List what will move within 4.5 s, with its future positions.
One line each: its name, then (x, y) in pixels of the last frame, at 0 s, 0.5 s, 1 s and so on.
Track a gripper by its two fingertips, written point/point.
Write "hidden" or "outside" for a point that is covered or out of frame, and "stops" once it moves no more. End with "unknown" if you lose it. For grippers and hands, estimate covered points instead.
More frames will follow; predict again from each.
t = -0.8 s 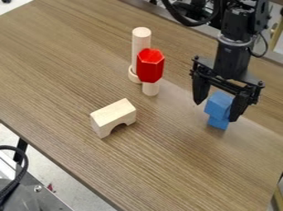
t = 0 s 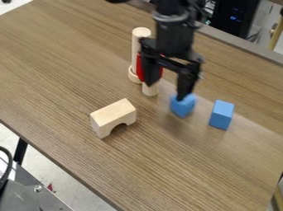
blue cube: (183, 105) (170, 96) (167, 94) stops
wooden arch block: (113, 118) (113, 118) (113, 118) (115, 119) (117, 123) (126, 119) (151, 111) (196, 104) (227, 82) (231, 79)
black robot gripper: (149, 86)/(179, 100) (108, 89)/(131, 107) (91, 110)/(102, 132) (98, 117)/(111, 139) (107, 126)/(115, 144) (114, 123)/(124, 139) (137, 118)/(152, 131) (176, 107)/(203, 121) (213, 89)/(238, 96) (217, 85)/(239, 93)

